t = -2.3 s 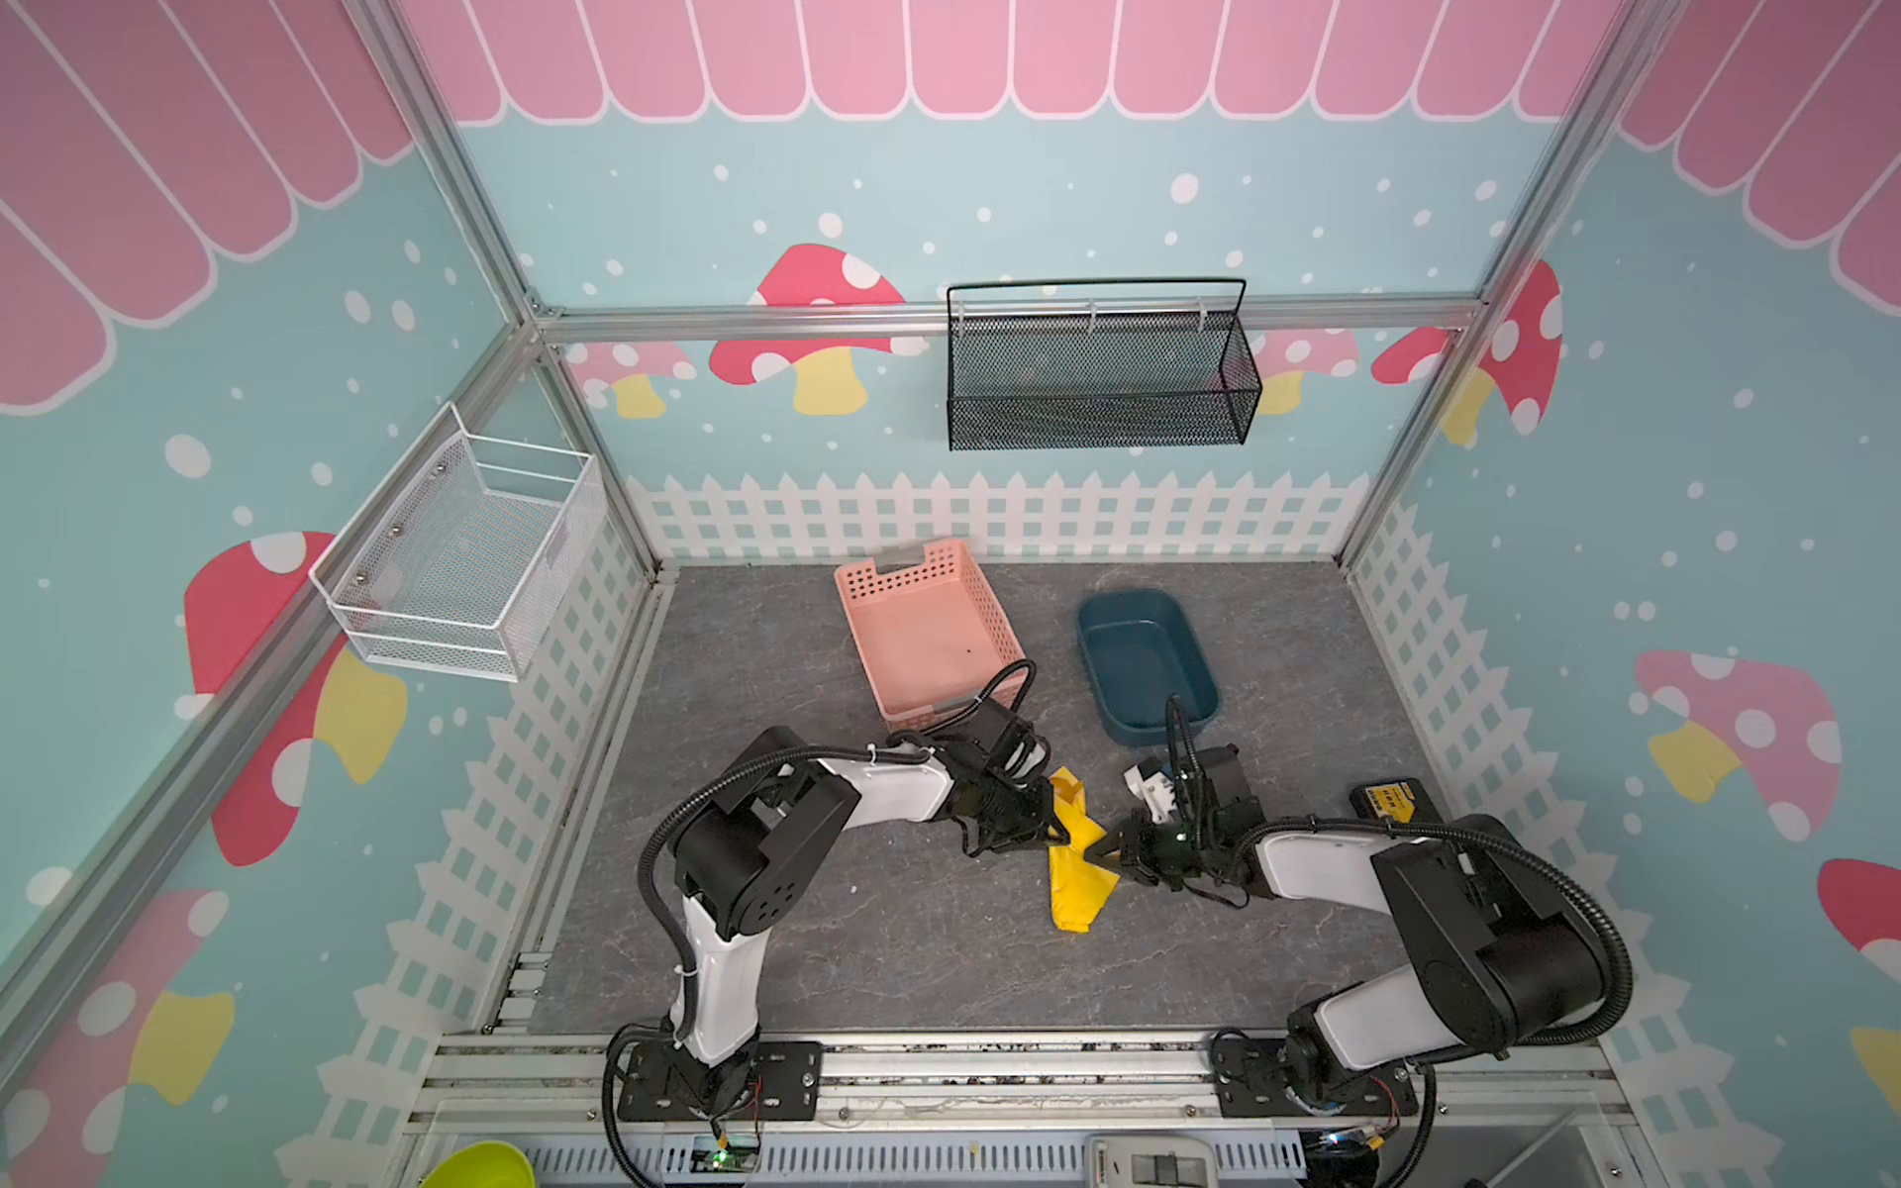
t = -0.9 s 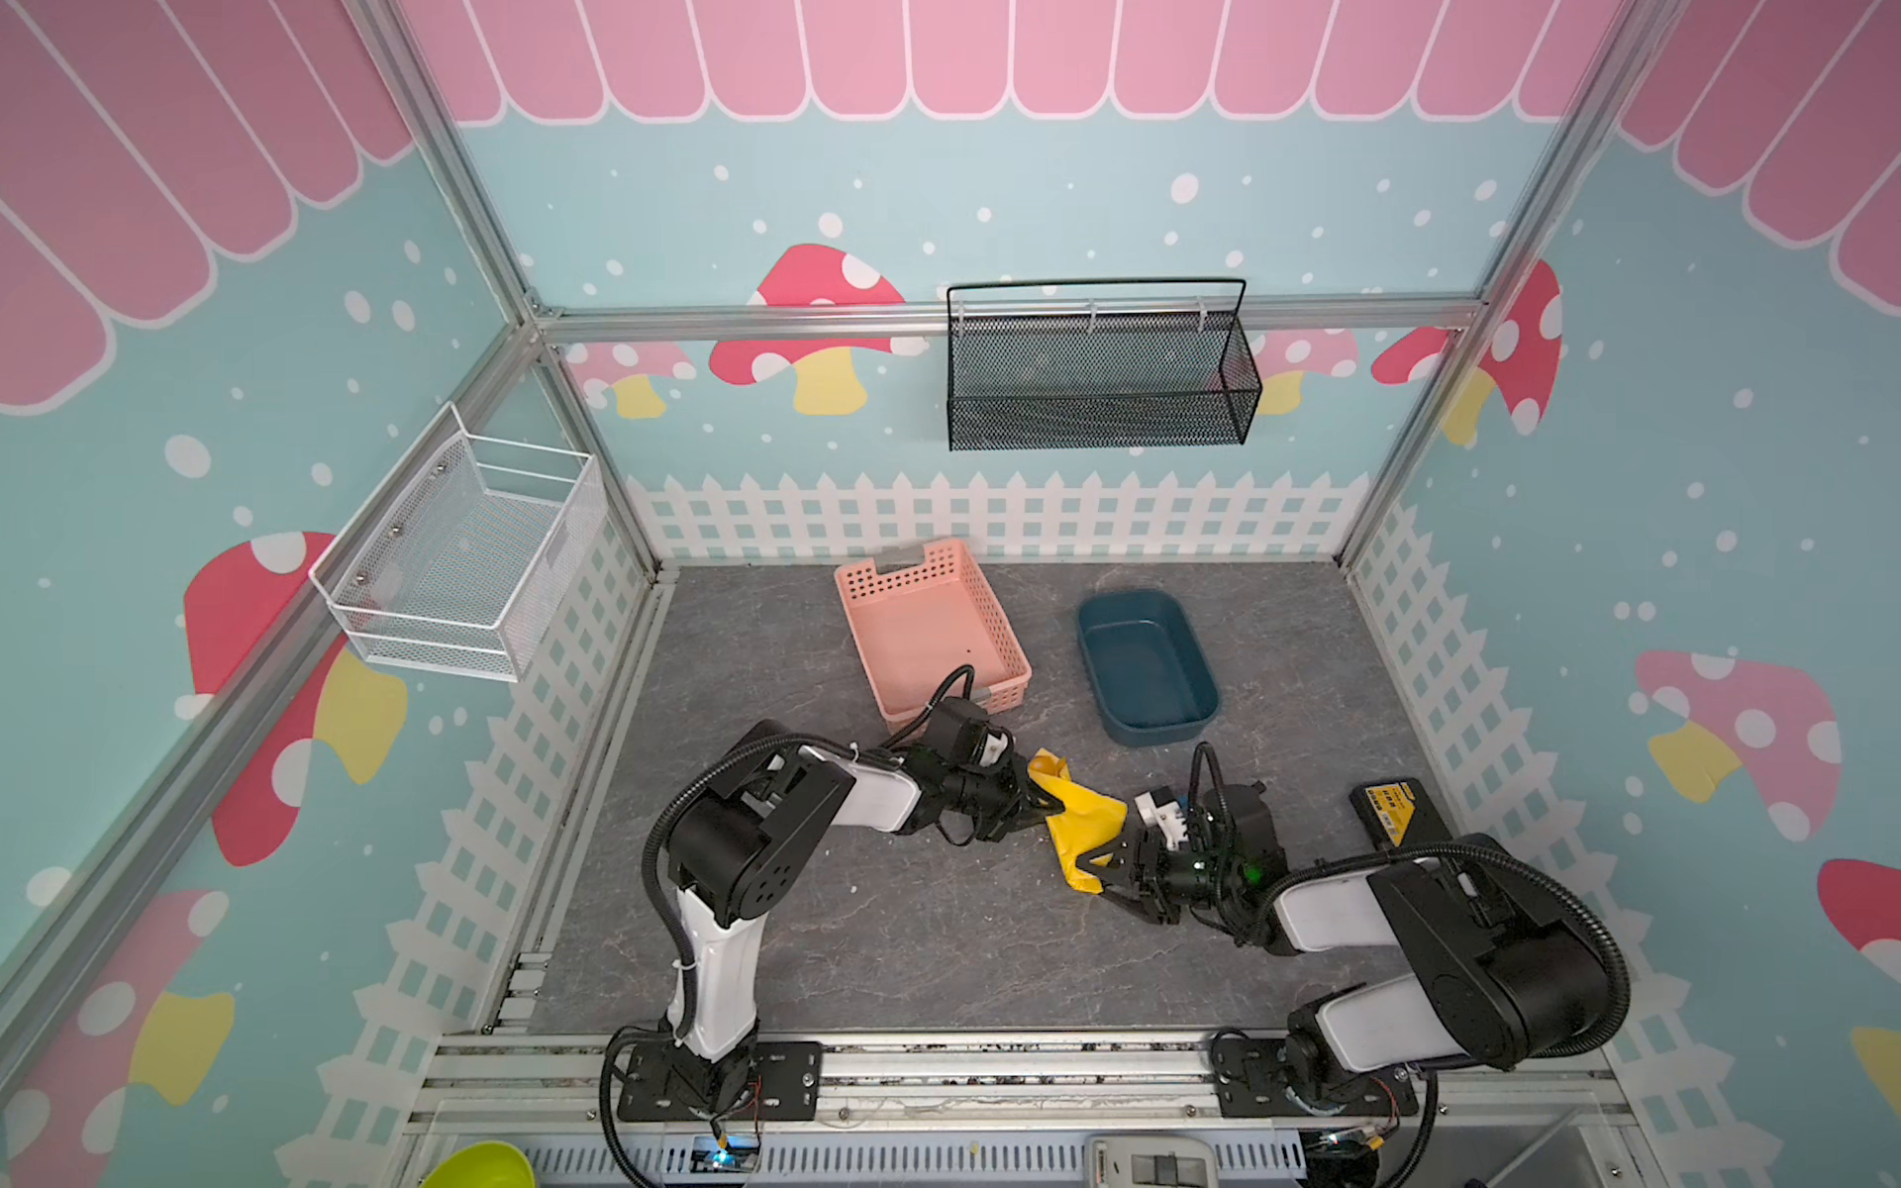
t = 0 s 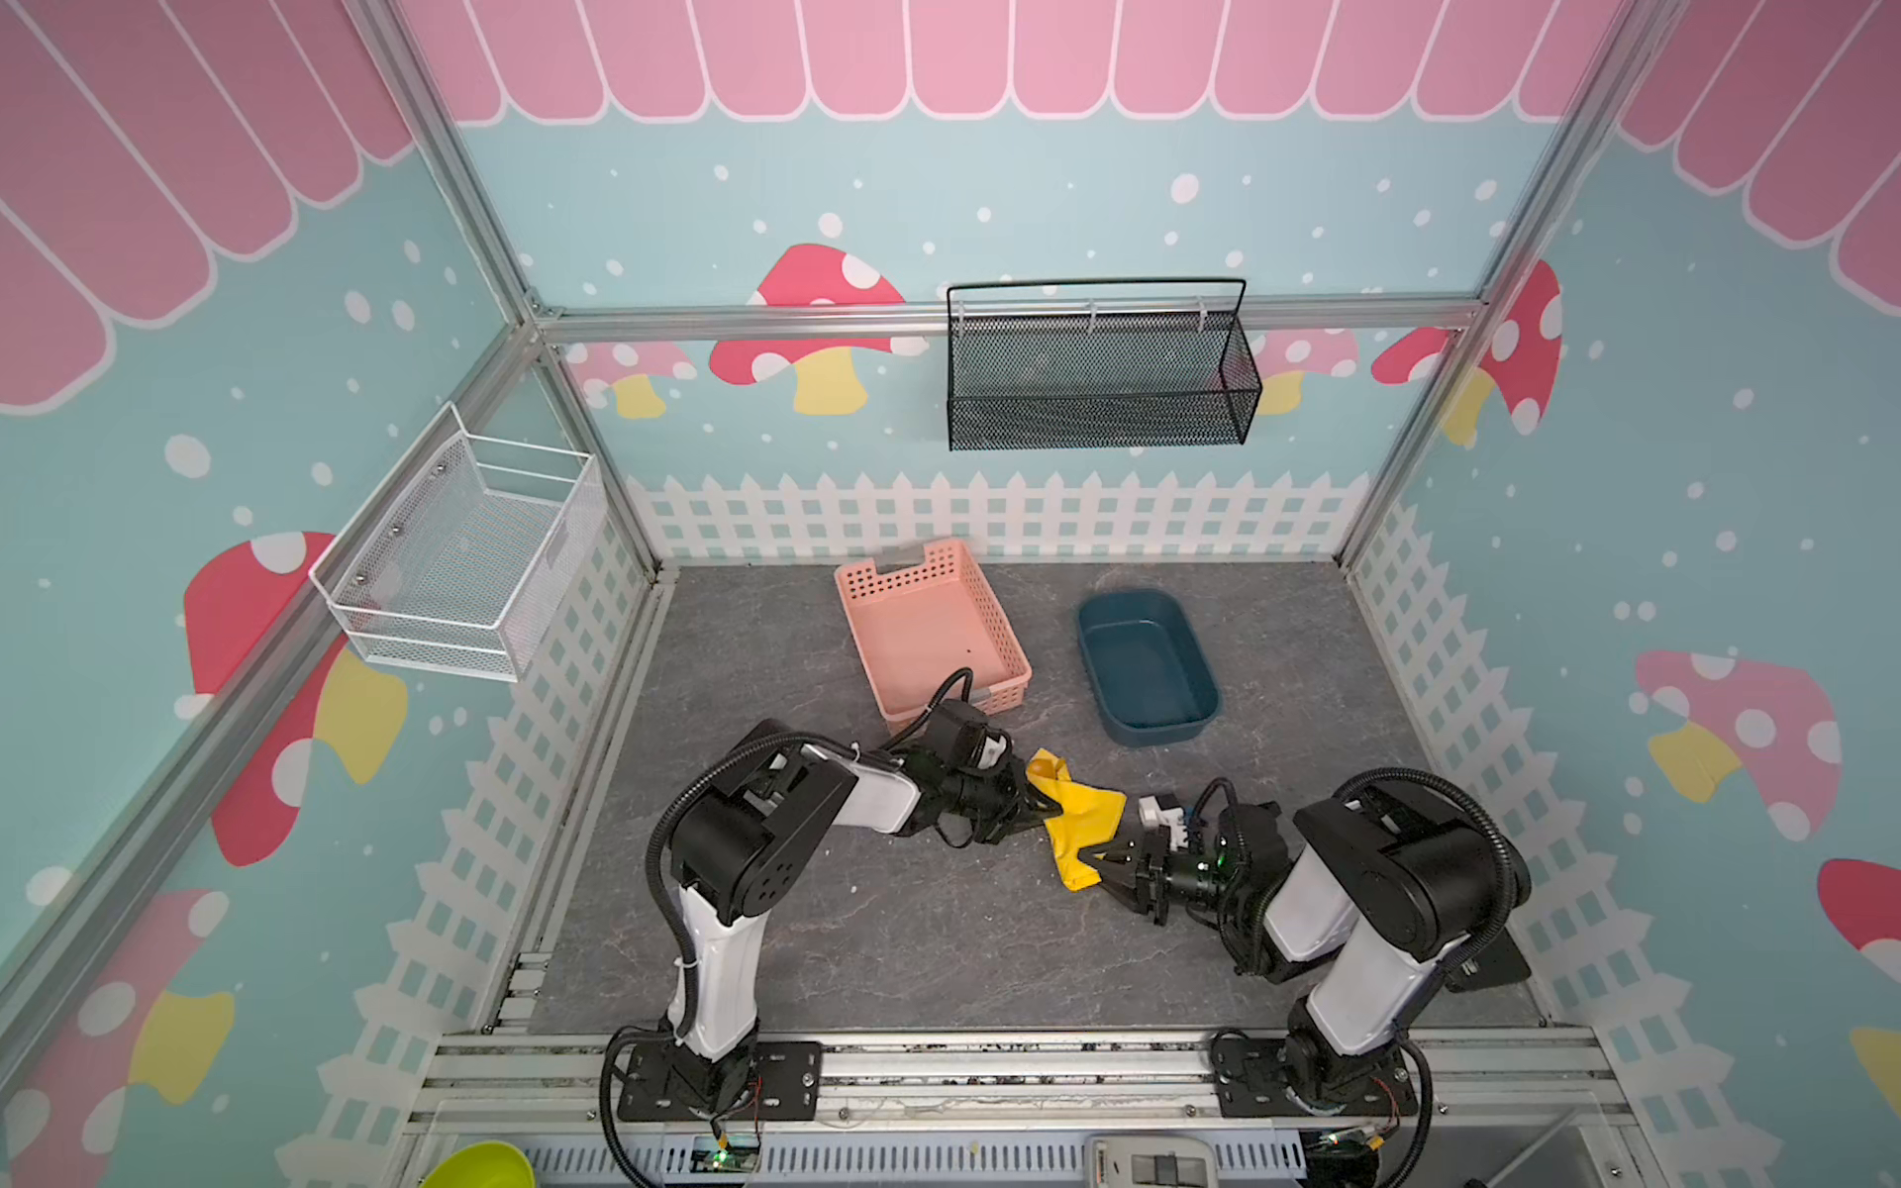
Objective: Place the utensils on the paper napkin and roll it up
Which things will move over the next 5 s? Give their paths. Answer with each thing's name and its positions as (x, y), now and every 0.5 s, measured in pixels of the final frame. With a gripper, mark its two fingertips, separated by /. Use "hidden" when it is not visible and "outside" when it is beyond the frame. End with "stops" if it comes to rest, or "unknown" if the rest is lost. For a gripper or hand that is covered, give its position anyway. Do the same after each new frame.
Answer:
yellow napkin with utensils: (1075, 820) (1078, 814) (1086, 728) (1116, 617) (1140, 579) (1161, 561) (1152, 567) (1145, 570) stops
robot's left gripper: (1058, 815)/(1060, 813) (1056, 815)/(1064, 807) (1066, 739)/(1081, 727) (1082, 617)/(1104, 610) (1081, 571)/(1101, 589) (1114, 591)/(1129, 638) (1126, 603)/(1137, 640) (1128, 607)/(1134, 628) (1134, 576)/(1145, 610) (1145, 566)/(1153, 589) (1148, 574)/(1151, 583)
robot's right gripper: (1082, 854)/(1083, 868) (1082, 857)/(1082, 858) (1082, 783)/(1082, 784) (1106, 679)/(1106, 679) (1135, 653)/(1135, 652) (1144, 661)/(1144, 660) (1135, 665)/(1135, 663) (1134, 669)/(1134, 667) stops

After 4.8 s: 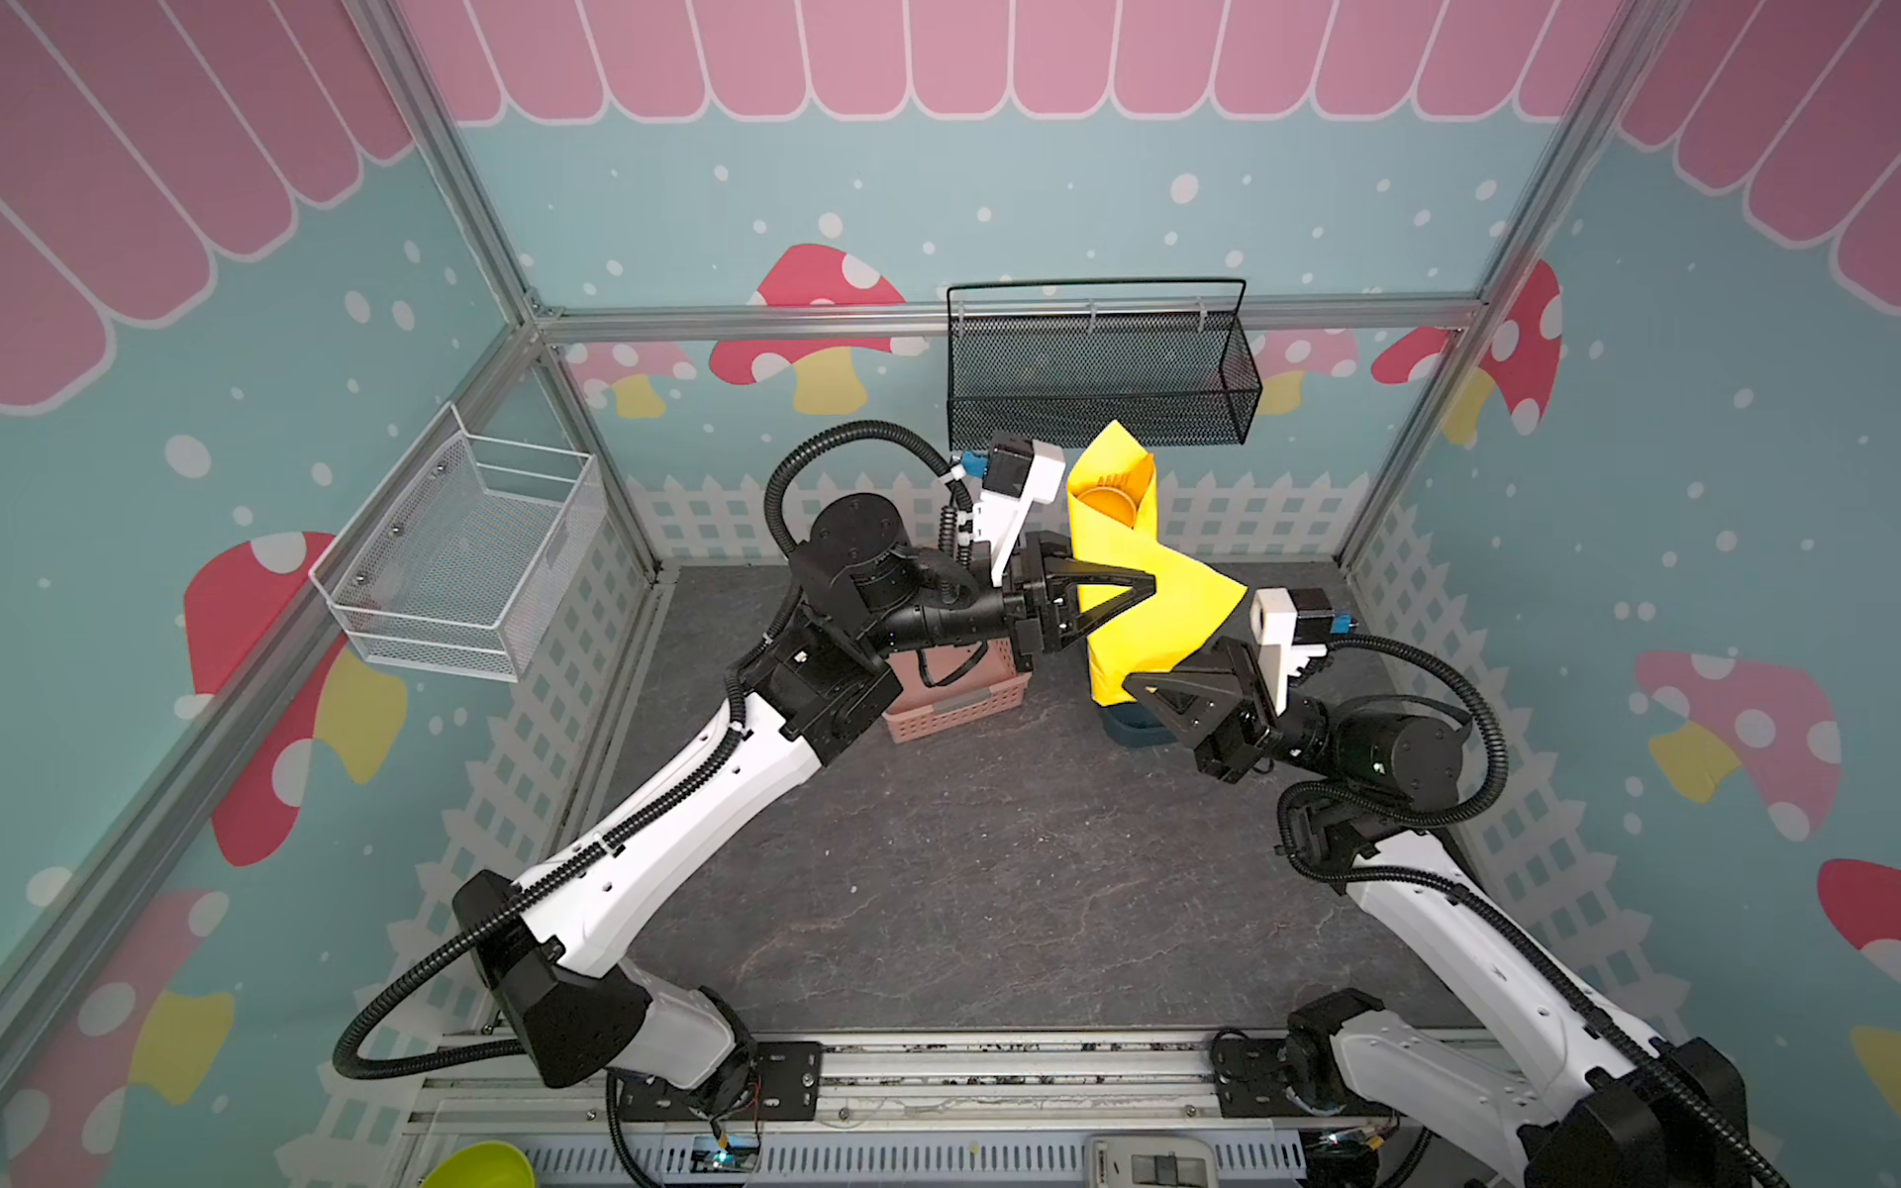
yellow napkin with utensils: (1138, 576) (1135, 579) (1132, 579) (1132, 580) (1135, 586) (1131, 582) (1097, 552) (1110, 562) (1117, 573) (1123, 576) (1135, 579)
robot's left gripper: (1147, 572)/(1151, 584) (1148, 576)/(1151, 583) (1148, 579)/(1151, 587) (1148, 579)/(1151, 587) (1149, 582)/(1152, 591) (1150, 585)/(1152, 593) (1096, 542)/(1099, 545) (1118, 556)/(1120, 558) (1138, 577)/(1140, 580) (1148, 583)/(1149, 586) (1160, 586)/(1161, 589)
robot's right gripper: (1129, 679)/(1129, 678) (1142, 681)/(1133, 648) (1180, 613)/(1180, 584) (1210, 589)/(1210, 588) (1216, 587)/(1216, 587) (1216, 587)/(1216, 587) (1216, 590)/(1229, 571) (1150, 619)/(1157, 596) (1150, 621)/(1159, 598) (1148, 628)/(1155, 604) (1138, 642)/(1141, 624)

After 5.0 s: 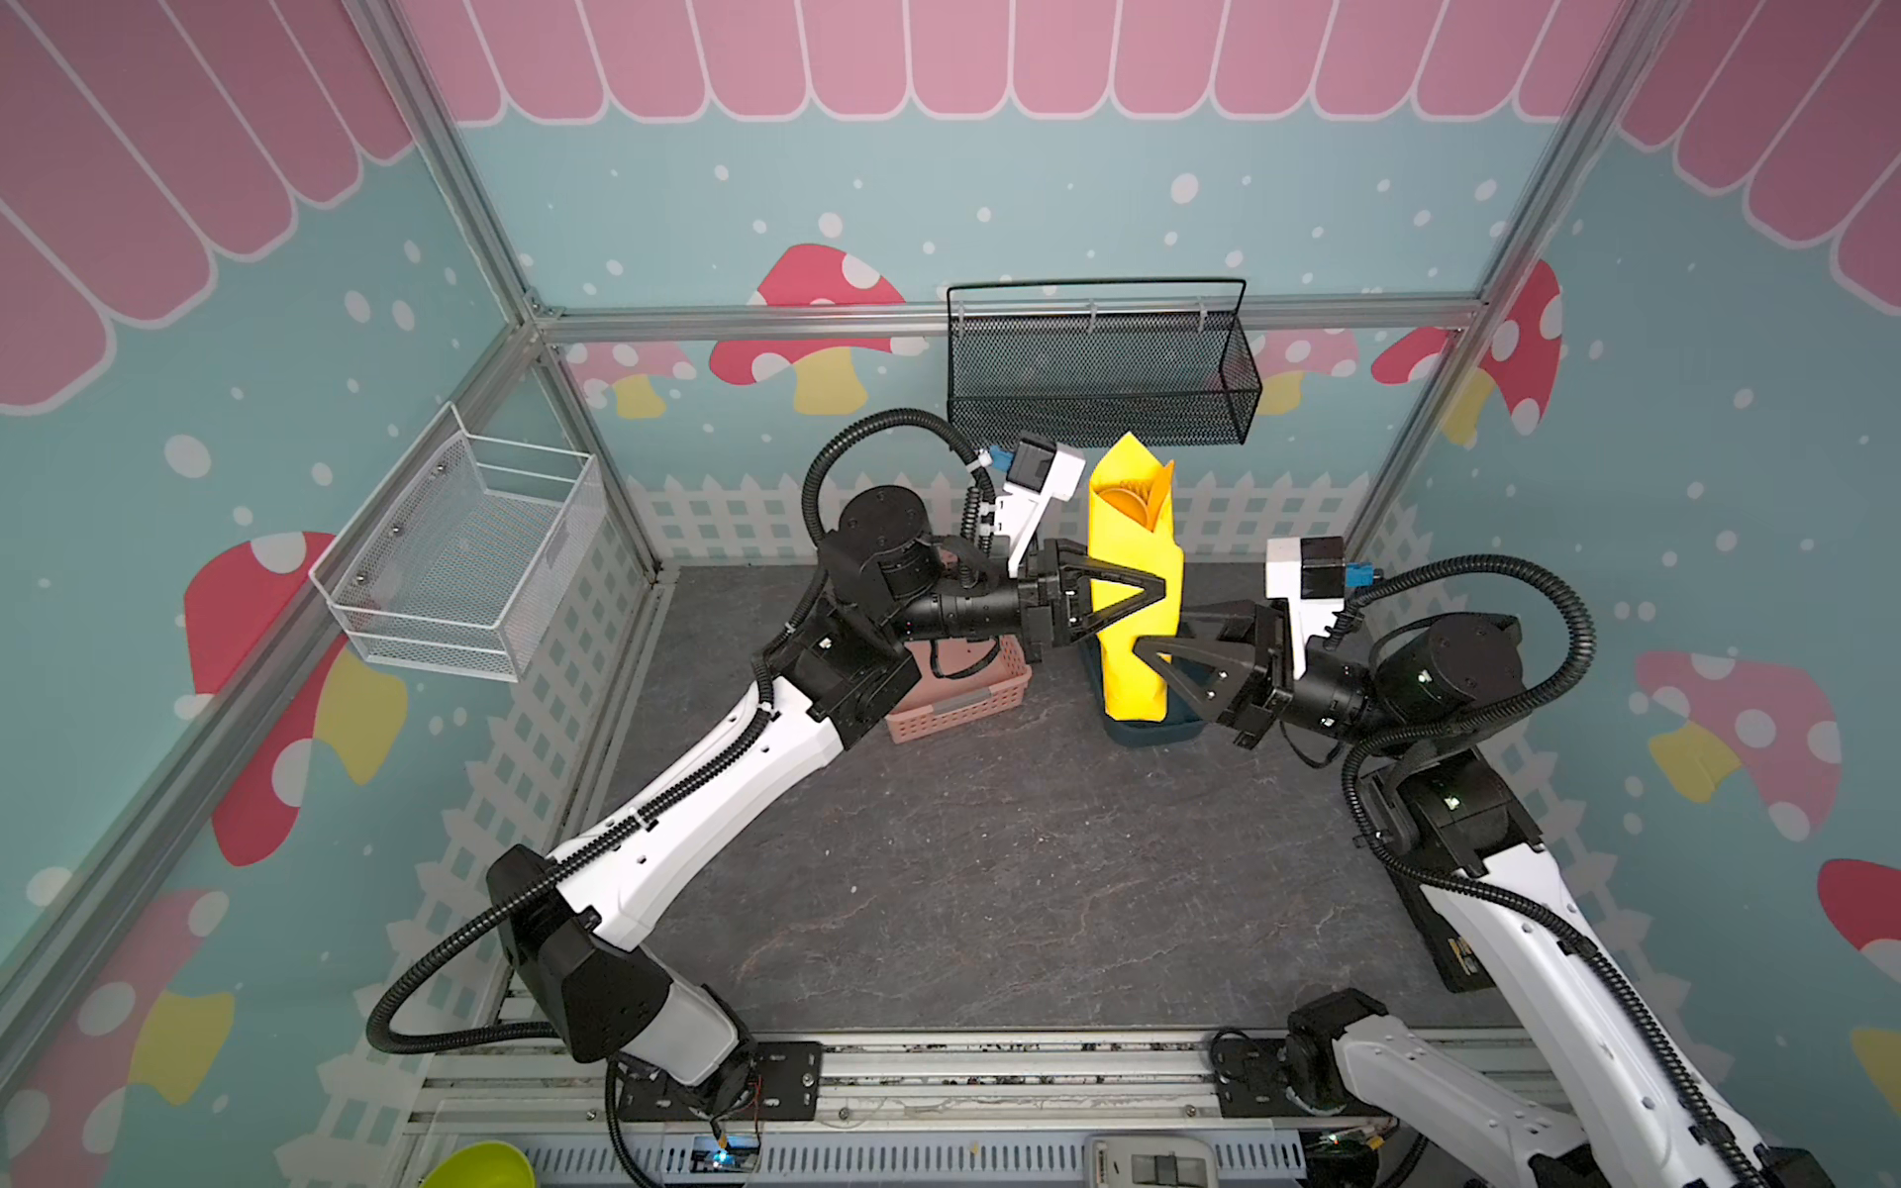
robot's left gripper: (1160, 586)/(1161, 588) (1163, 590)/(1164, 593) (1164, 585)/(1168, 596) (1152, 579)/(1157, 591) (1156, 581)/(1157, 584) (1162, 583)/(1163, 586) (1178, 595)/(1178, 598) (1180, 597)/(1181, 603) (1166, 587)/(1179, 618) (1189, 598)/(1196, 626) (1198, 612)/(1199, 618)
robot's right gripper: (1138, 642)/(1141, 623) (1136, 643)/(1137, 631) (1136, 638)/(1136, 635) (1141, 640)/(1142, 638) (1145, 651)/(1146, 628) (1147, 645)/(1147, 631) (1138, 655)/(1137, 638) (1137, 652)/(1136, 646) stops

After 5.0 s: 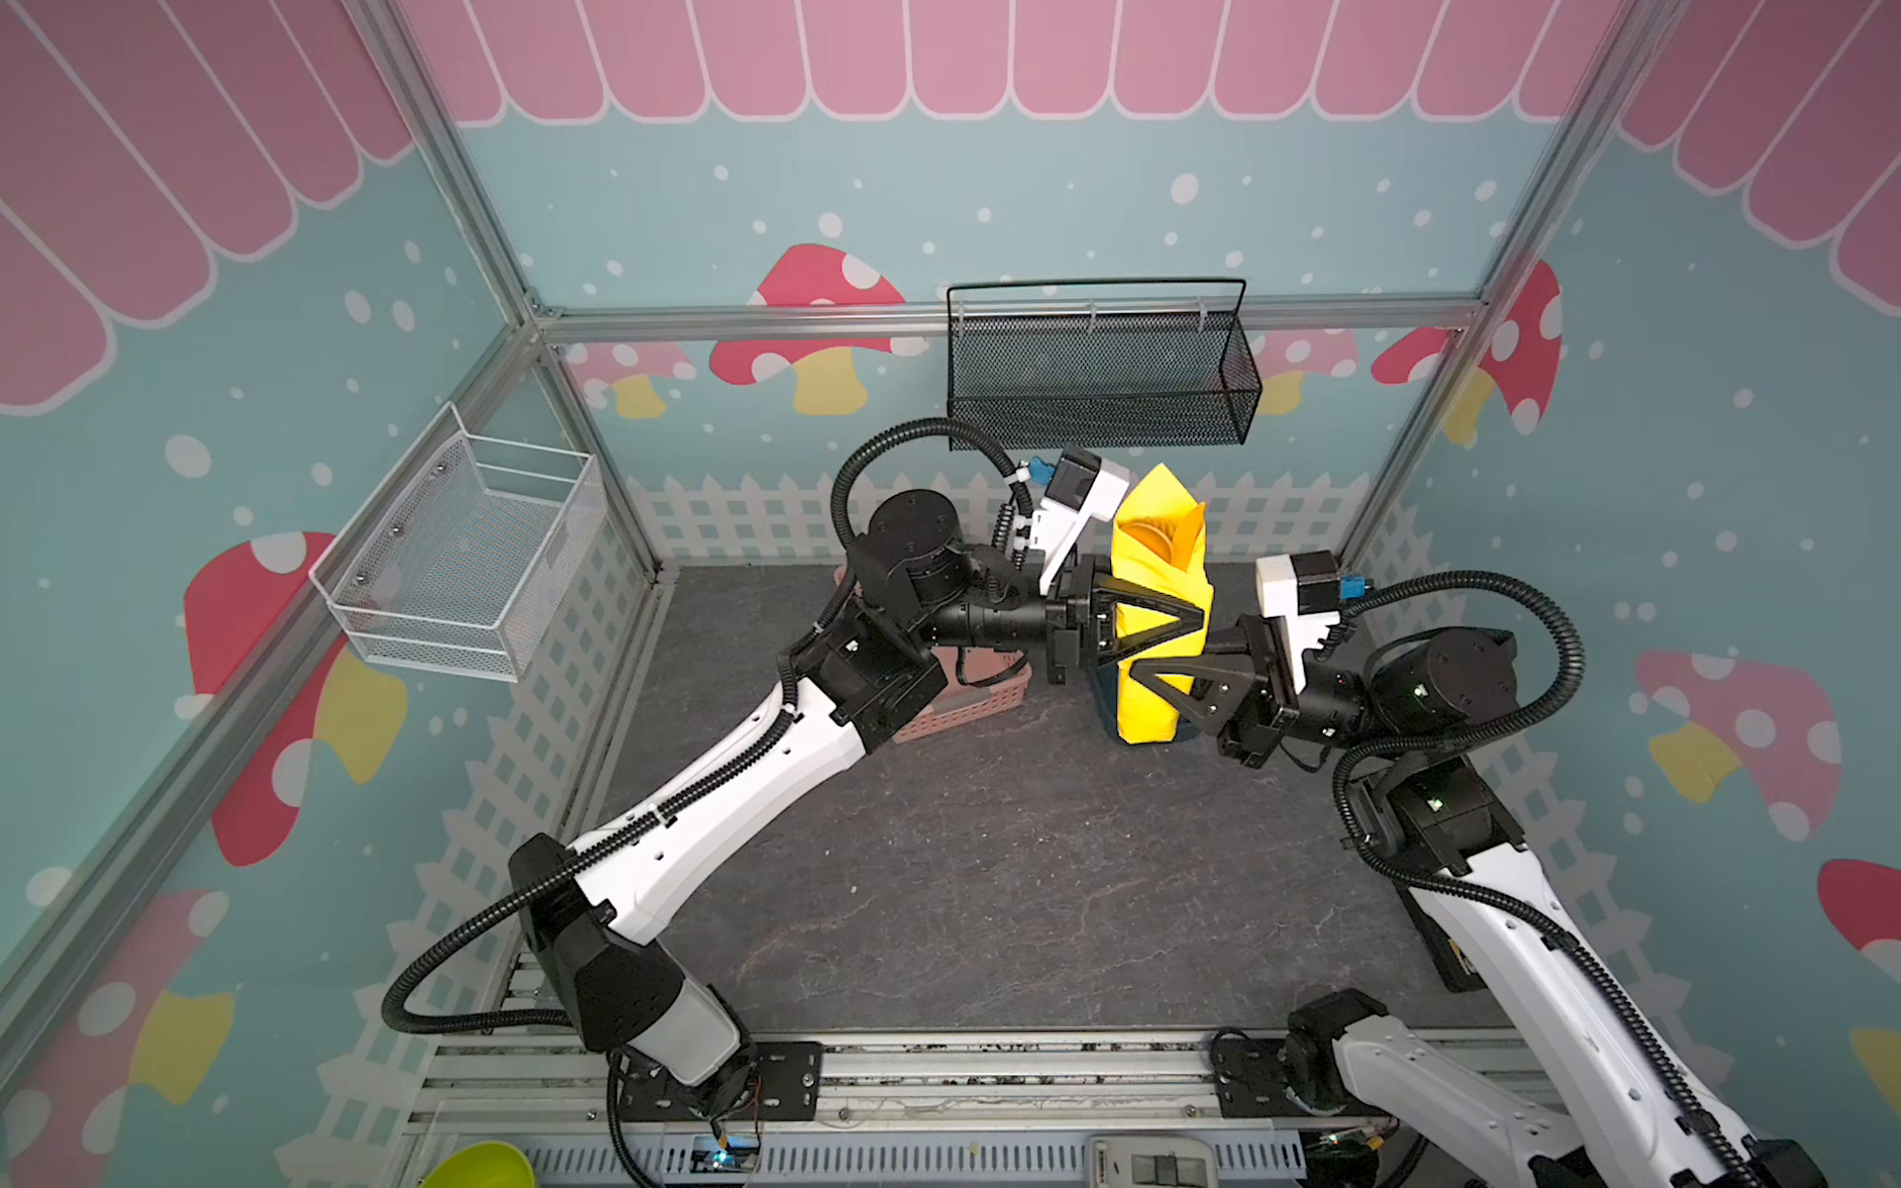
yellow napkin with utensils: (1158, 603) (1158, 603) (1158, 606) (1158, 606) (1159, 605) (1155, 598) (1126, 576) (1096, 554) (1032, 565) (959, 585) (939, 621)
robot's left gripper: (1198, 612)/(1199, 618) (1198, 607)/(1199, 611) (1198, 611)/(1199, 618) (1175, 620)/(1182, 653) (1166, 642)/(1168, 667) (1148, 638)/(1149, 652) (1144, 637)/(1144, 640) (1099, 592)/(1099, 594) (1025, 558)/(1027, 559) (959, 600)/(960, 599) (939, 631)/(940, 630)
robot's right gripper: (1134, 666)/(1133, 660) (1143, 690)/(1140, 664) (1140, 686)/(1140, 682) (1143, 685)/(1143, 681) (1142, 684)/(1142, 680) (1143, 683)/(1143, 679) (1143, 685)/(1142, 673) (1141, 687)/(1141, 663) (1139, 689)/(1139, 665) (1128, 681)/(1132, 662) (1108, 701)/(1122, 693)

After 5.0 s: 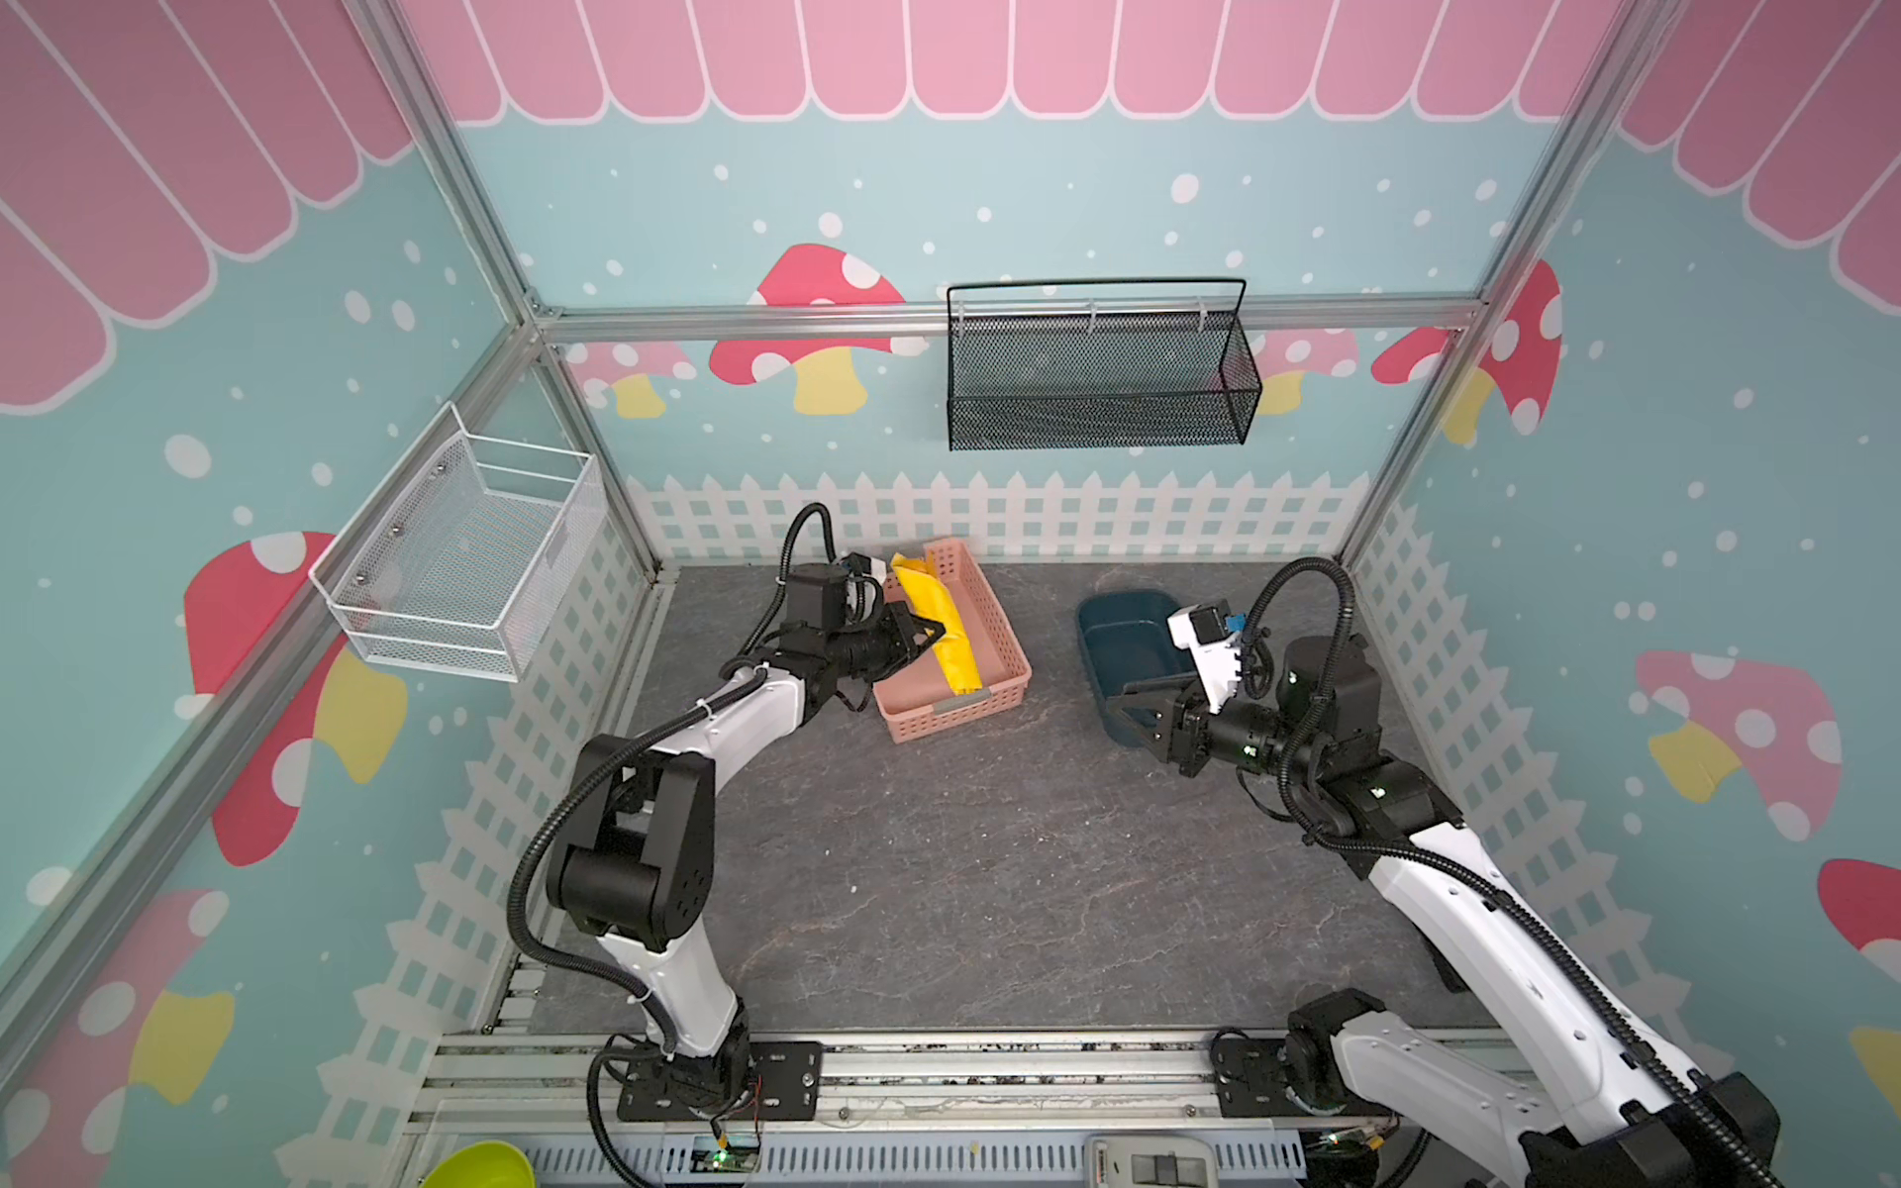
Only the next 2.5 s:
robot's left gripper: (939, 631)/(940, 630) (950, 614)/(951, 613) (954, 626)/(955, 625) (933, 645)/(952, 632) (862, 608)/(923, 587) (731, 717)/(803, 706)
robot's right gripper: (1108, 701)/(1122, 693) (1109, 707)/(1123, 699) (1111, 707)/(1124, 699) (1111, 708)/(1127, 699) (1163, 681)/(1232, 683) (1244, 728)/(1313, 743)

